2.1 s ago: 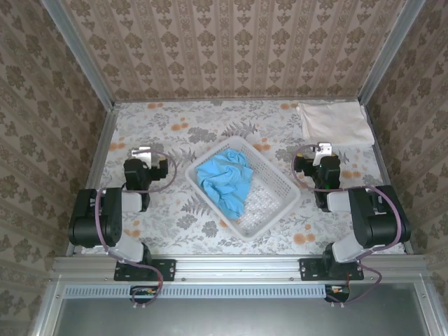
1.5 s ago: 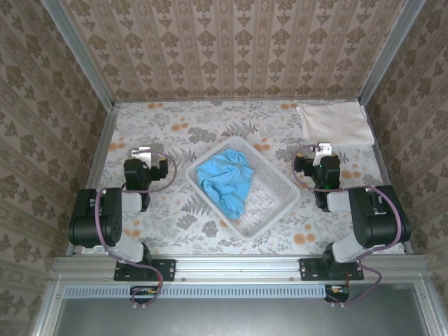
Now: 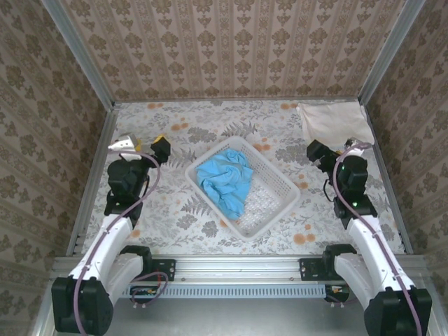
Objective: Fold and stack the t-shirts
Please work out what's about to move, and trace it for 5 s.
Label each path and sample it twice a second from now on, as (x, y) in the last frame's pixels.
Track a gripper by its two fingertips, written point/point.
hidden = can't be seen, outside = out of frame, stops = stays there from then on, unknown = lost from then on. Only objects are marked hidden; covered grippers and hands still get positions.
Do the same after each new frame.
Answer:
light blue t-shirt: (225, 181) (225, 181) (225, 181) (227, 181) (211, 126) (149, 132) (143, 137) (179, 139) (203, 148) (221, 159) (239, 169)
white plastic laundry basket: (243, 188) (243, 188) (243, 188) (242, 187) (231, 155) (168, 135) (142, 132) (136, 132) stops
robot's left gripper: (140, 140)/(162, 136) (198, 136)/(222, 140) (214, 170)/(234, 177) (227, 166)/(227, 166) (196, 113)/(196, 113) (134, 108)/(134, 108) (121, 114)/(121, 114) (164, 109)/(164, 109) (225, 131)/(227, 131) (212, 144)/(236, 145) (168, 153)/(192, 155)
robot's right gripper: (315, 141)/(335, 152) (284, 170)/(303, 175) (283, 175)/(302, 178) (279, 179)/(292, 180) (264, 172)/(267, 172) (200, 145)/(203, 145) (171, 135)/(186, 141) (214, 102)/(234, 107) (258, 108)/(281, 110) (276, 161)/(295, 169) (253, 173)/(269, 180)

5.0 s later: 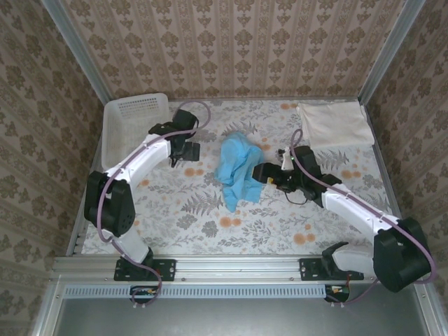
light blue t-shirt: (239, 169) (239, 169) (239, 169) (239, 169) (239, 169) (239, 169) (239, 169) (239, 169) (242, 166) (238, 164) (231, 165)
white plastic laundry basket: (136, 132) (126, 128) (118, 124) (122, 116) stops
robot's left gripper: (168, 153)/(191, 155) (161, 146)/(171, 148) (147, 138)/(149, 139) (141, 126)/(152, 128) (164, 107)/(186, 111) (215, 205)/(228, 210) (225, 211)/(237, 216) (228, 209)/(228, 209) (225, 188)/(225, 188) (186, 143)/(186, 143) (161, 120)/(161, 120)
robot's right gripper: (253, 174)/(269, 180) (249, 175)/(264, 181) (250, 176)/(264, 181) (250, 176)/(264, 182) (255, 177)/(269, 183) (263, 177)/(275, 182) (261, 182)/(270, 187) (260, 179)/(263, 180) (264, 169)/(265, 169) (296, 137)/(297, 137) (333, 112)/(333, 112)

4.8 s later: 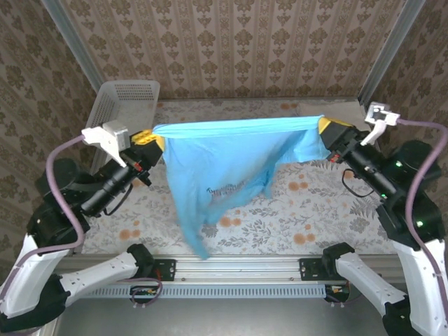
light blue t-shirt: (227, 167) (236, 162) (233, 177) (233, 179) (234, 178) (235, 177) (235, 162) (235, 162) (235, 162) (234, 155) (231, 157)
robot's left gripper: (162, 132)/(162, 132) (171, 92)/(171, 92) (151, 99)/(176, 93) (240, 163)/(261, 173) (268, 216)/(285, 226) (274, 192)/(274, 192) (260, 137)/(273, 135) (191, 169)/(209, 161) (180, 193)/(193, 183) (184, 168)/(185, 168) (197, 133)/(198, 133)
robot's right gripper: (322, 118)/(322, 118) (317, 97)/(317, 97) (272, 96)/(290, 103) (302, 156)/(320, 166) (312, 184)/(329, 195) (311, 185)/(326, 196) (301, 186)/(313, 196) (279, 178)/(294, 184) (271, 171)/(282, 174) (274, 181)/(275, 181) (256, 201)/(256, 201)

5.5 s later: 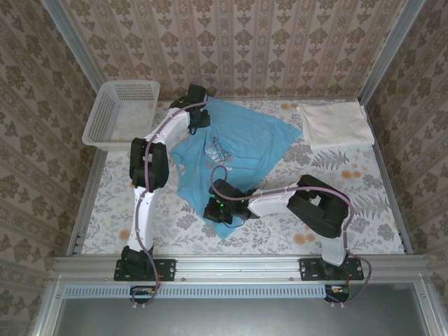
light blue t-shirt: (228, 161) (226, 161) (225, 161) (225, 161) (224, 161) (223, 161) (226, 166) (232, 175) (234, 181) stops
robot's left gripper: (198, 123)/(203, 123) (177, 113)/(194, 110) (185, 166)/(201, 163) (186, 209)/(202, 207) (185, 218)/(194, 216) (186, 214)/(186, 214) (177, 208)/(177, 208) (172, 211)/(172, 211) (165, 210)/(169, 207) (173, 161)/(191, 153) (225, 125)/(242, 128)
robot's right gripper: (206, 216)/(206, 217) (183, 205)/(194, 210) (283, 138)/(294, 146) (291, 140)/(299, 144) (294, 143)/(299, 145) (296, 145)/(297, 146) (303, 165)/(304, 166) (307, 203)/(307, 203) (307, 217)/(309, 219) (286, 160)/(302, 168) (276, 110)/(286, 116)

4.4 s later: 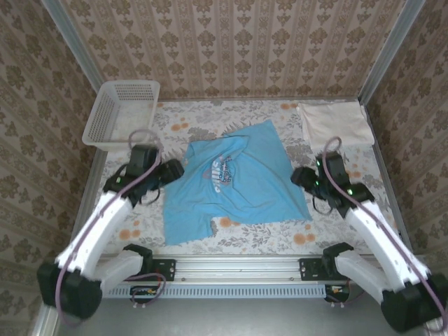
light blue t-shirt: (234, 182) (234, 182) (234, 183) (234, 183) (228, 179) (224, 176) (225, 177) (231, 182) (237, 187) (242, 192) (242, 193)
robot's left gripper: (162, 177)/(179, 169) (219, 126)/(237, 127) (228, 135)/(243, 142) (235, 142)/(235, 142) (190, 123)/(190, 123) (171, 129)/(186, 129) (189, 157)/(202, 155) (206, 196)/(219, 197) (221, 218)/(235, 221) (177, 139)/(194, 131) (194, 152)/(200, 150)
robot's right gripper: (295, 176)/(309, 184) (279, 113)/(290, 120) (264, 119)/(274, 123) (268, 126)/(269, 126) (286, 129)/(286, 129) (292, 126)/(293, 127) (296, 122)/(307, 130) (278, 177)/(287, 181) (285, 205)/(292, 207) (279, 185)/(290, 190) (267, 180)/(277, 185)

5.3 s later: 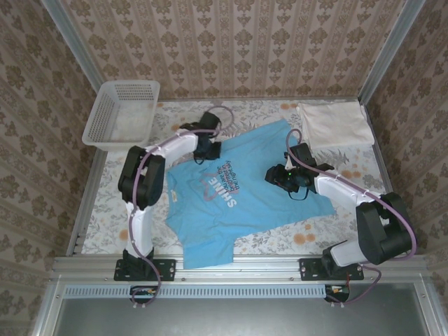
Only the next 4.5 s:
light blue t-shirt: (243, 193) (245, 195) (245, 195) (245, 194) (245, 193) (244, 191) (243, 190) (243, 189) (243, 189) (233, 171)
robot's left gripper: (212, 157)/(212, 157) (225, 180)/(232, 184) (209, 145)/(221, 146) (228, 172)/(239, 174) (231, 172)/(231, 172) (204, 121)/(204, 121) (198, 126)/(220, 130) (167, 181)/(186, 174) (179, 179)/(187, 173) (176, 134)/(176, 134)
robot's right gripper: (267, 179)/(275, 183) (267, 178)/(275, 183) (269, 178)/(277, 184) (270, 178)/(278, 183) (271, 178)/(278, 183) (272, 178)/(279, 183) (272, 179)/(280, 185) (307, 174)/(318, 184) (322, 190)/(333, 204) (318, 197)/(328, 210)

